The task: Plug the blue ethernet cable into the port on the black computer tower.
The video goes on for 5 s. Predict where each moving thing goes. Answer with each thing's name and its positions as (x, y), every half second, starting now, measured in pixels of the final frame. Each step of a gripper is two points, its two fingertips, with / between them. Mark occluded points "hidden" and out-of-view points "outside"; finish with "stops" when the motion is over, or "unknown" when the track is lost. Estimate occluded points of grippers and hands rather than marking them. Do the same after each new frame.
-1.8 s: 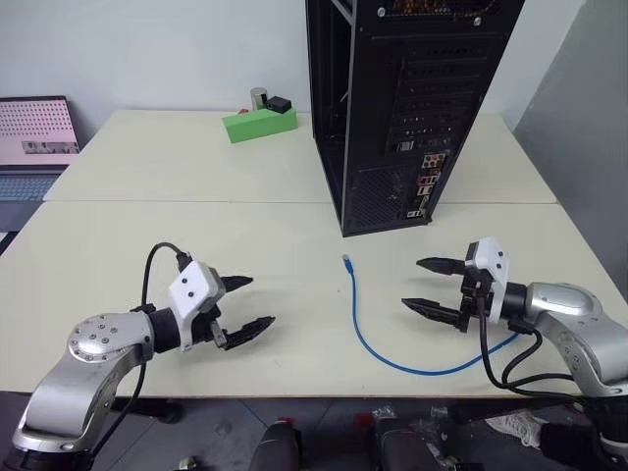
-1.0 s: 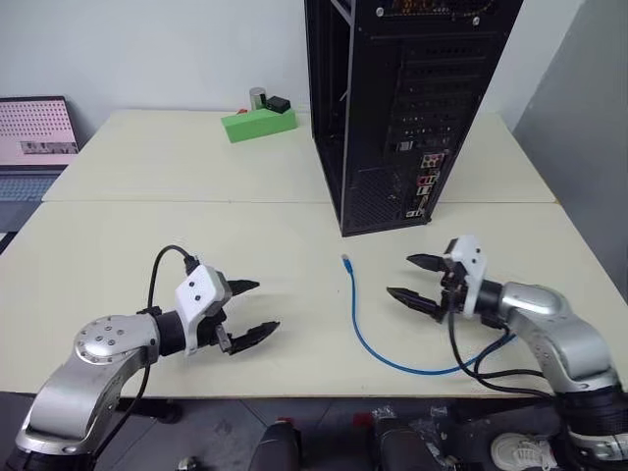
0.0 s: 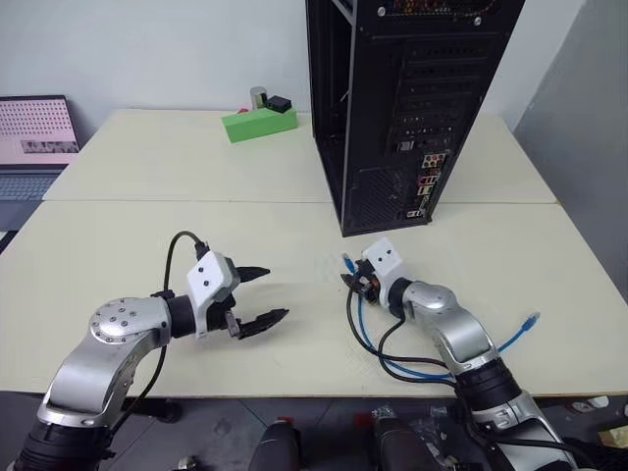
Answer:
blue ethernet cable: (430, 338) (432, 340) (437, 343) (439, 340) (443, 340) (449, 341) (453, 339) (455, 334) (457, 330) (462, 324) (492, 312)
left gripper: (271, 271)/(289, 310) (280, 268)/(294, 310) (300, 272)/(307, 316) (310, 281)/(312, 301) (321, 286)/(321, 299) (333, 289)/(332, 301) (338, 284)/(335, 297) (339, 277)/(335, 291) (340, 271)/(338, 289) (330, 260)/(336, 292) (340, 226)/(366, 258)
right gripper: (353, 265)/(341, 275) (334, 268)/(331, 277) (327, 282)/(326, 292) (319, 285)/(319, 295) (334, 276)/(332, 297) (354, 266)/(350, 299) (351, 270)/(346, 295) (345, 276)/(341, 290) (341, 276)/(339, 285) (352, 262)/(352, 267) (401, 227)/(399, 233)

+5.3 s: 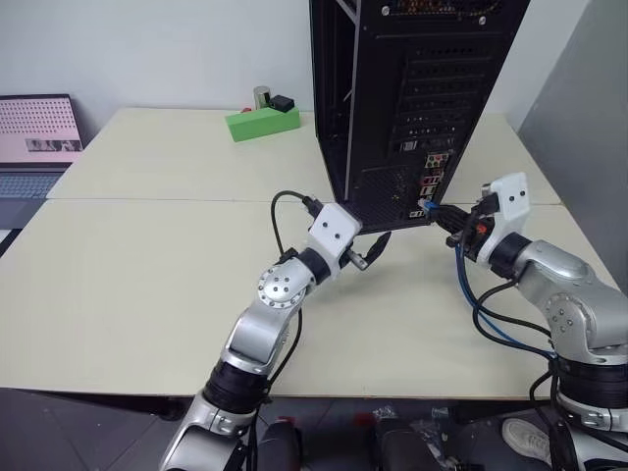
blue ethernet cable: (512, 304) (512, 300) (505, 297) stops
left gripper: (351, 204)/(391, 232) (359, 189)/(397, 223) stops
right gripper: (433, 206)/(429, 212) (436, 194)/(432, 198) (436, 188)/(431, 191) (434, 187)/(429, 190) (432, 186)/(427, 189) (432, 187)/(427, 189) (433, 187)/(428, 190) (434, 185)/(429, 188) (432, 184)/(427, 186) (428, 185)/(423, 188) (428, 187)/(423, 190)

